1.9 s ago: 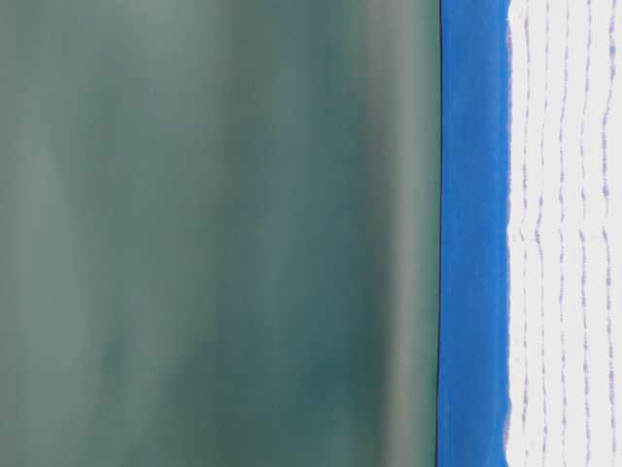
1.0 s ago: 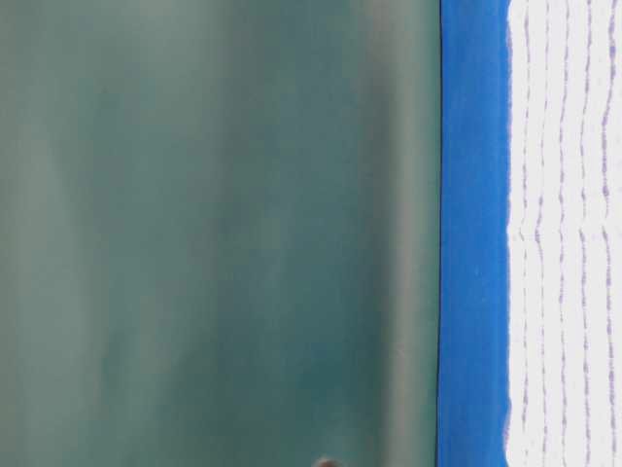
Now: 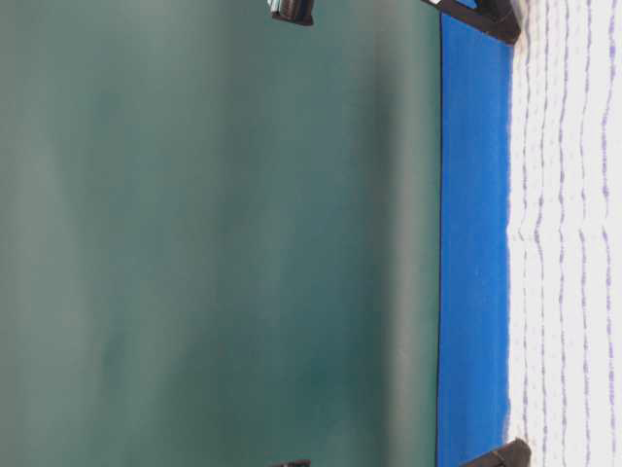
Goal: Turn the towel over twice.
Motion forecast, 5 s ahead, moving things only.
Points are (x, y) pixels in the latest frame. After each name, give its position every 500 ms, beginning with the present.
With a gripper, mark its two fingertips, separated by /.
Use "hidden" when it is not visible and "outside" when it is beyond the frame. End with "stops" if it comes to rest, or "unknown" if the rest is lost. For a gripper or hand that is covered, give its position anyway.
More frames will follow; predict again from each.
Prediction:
white and blue checked towel: (573, 233) (572, 234) (533, 235) (451, 235) (310, 249) (345, 243) (443, 238) (542, 239) (570, 241) stops
left gripper: (530, 452)/(521, 441) (520, 451)/(512, 444) (396, 426)/(388, 419) (273, 419)/(264, 413) (145, 448)/(135, 443) outside outside outside outside outside outside
right gripper: (520, 33)/(512, 43) (513, 34)/(507, 42) (414, 41)/(408, 49) (298, 60)/(293, 68) (177, 42)/(172, 50) (190, 10)/(185, 18) outside outside outside outside (361, 1)/(354, 4)

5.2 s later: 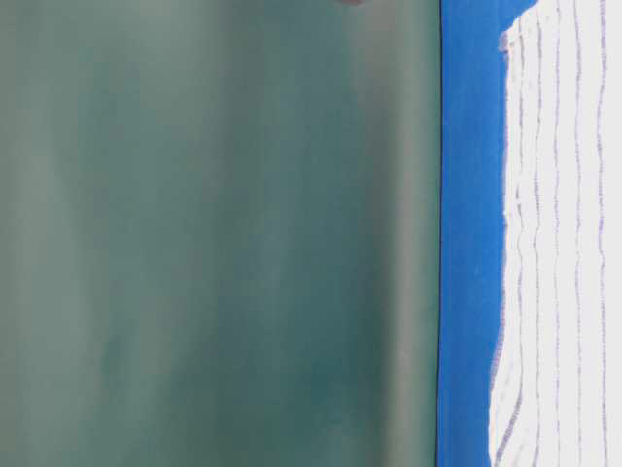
white and blue checked towel: (570, 241) (570, 241) (570, 241) (570, 241) (570, 241) (553, 241) (482, 243) (371, 247) (346, 247) (423, 243) (515, 239)
left gripper: outside outside outside outside (519, 465)/(512, 460) (468, 452)/(461, 447) (351, 435)/(344, 428) (228, 439)/(220, 433) outside outside outside
right gripper: (361, 1)/(354, 4) (379, 6)/(372, 15) (434, 21)/(427, 30) (488, 35)/(482, 45) (518, 43)/(511, 53) (477, 44)/(470, 54) (366, 45)/(359, 54) (234, 42)/(228, 51) (226, 20)/(219, 29) outside outside

